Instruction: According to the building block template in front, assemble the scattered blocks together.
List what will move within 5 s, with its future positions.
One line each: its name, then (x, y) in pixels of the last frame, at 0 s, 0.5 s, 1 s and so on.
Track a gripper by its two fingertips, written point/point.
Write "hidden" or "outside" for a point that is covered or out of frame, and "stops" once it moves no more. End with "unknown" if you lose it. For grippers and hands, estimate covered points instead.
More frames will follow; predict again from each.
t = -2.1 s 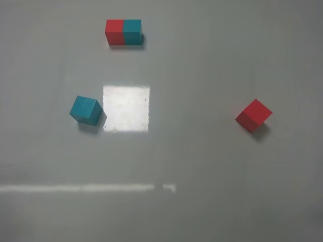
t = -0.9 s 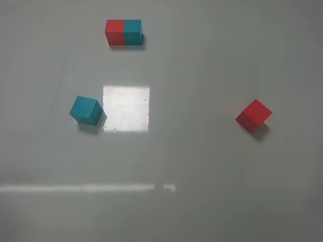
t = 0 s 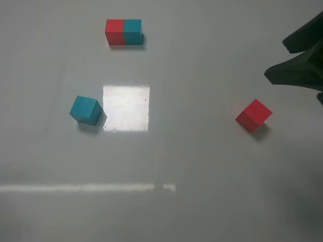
teal cube: (86, 110) (86, 110) (86, 110) (86, 110) (86, 110) (86, 110) hidden hidden hidden (134, 17) hidden
black robot gripper: (265, 75)/(284, 43) (147, 56)/(164, 27) (83, 86)/(97, 57) (71, 104)/(83, 76) (75, 117)/(85, 89) (75, 119)/(87, 91) (78, 123)/(89, 96) (83, 122)/(93, 100) (103, 81)/(115, 62) (126, 29)/(142, 10) outside

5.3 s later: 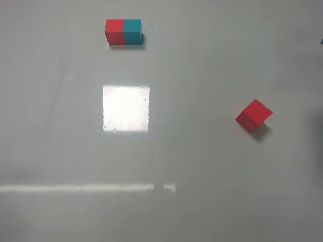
teal cube: hidden hidden (277, 128) (276, 125) (268, 128) (266, 129) (265, 129) (264, 130) (264, 130) (248, 114) (216, 84)
red cube: (254, 115) (254, 115) (254, 115) (253, 115) (252, 114) (252, 114) (251, 114) (251, 113) (251, 113) (232, 99) (197, 72)
black robot gripper: outside outside (261, 135)/(285, 115) (259, 131)/(284, 113) (252, 135)/(276, 117) (249, 135)/(274, 116) (247, 134)/(274, 113) (246, 130)/(273, 109) (245, 129)/(271, 108) (228, 116)/(250, 96) (197, 91)/(215, 67)

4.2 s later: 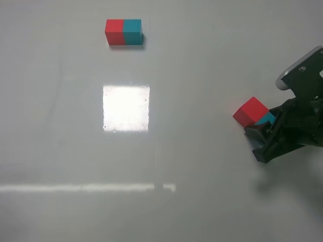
teal cube: (264, 130) (232, 100) (201, 70) hidden hidden hidden hidden hidden (133, 102) stops
red cube: (251, 113) (216, 86) (180, 59) (135, 73) (110, 96) (110, 100) stops
black robot gripper: (245, 130)/(268, 111) (213, 104)/(233, 82) (182, 79)/(199, 53) (143, 89)/(154, 65) (127, 108)/(133, 88) (127, 112)/(133, 92) (127, 108)/(134, 83) (192, 70)/(204, 47) (270, 26)/(287, 6) outside outside

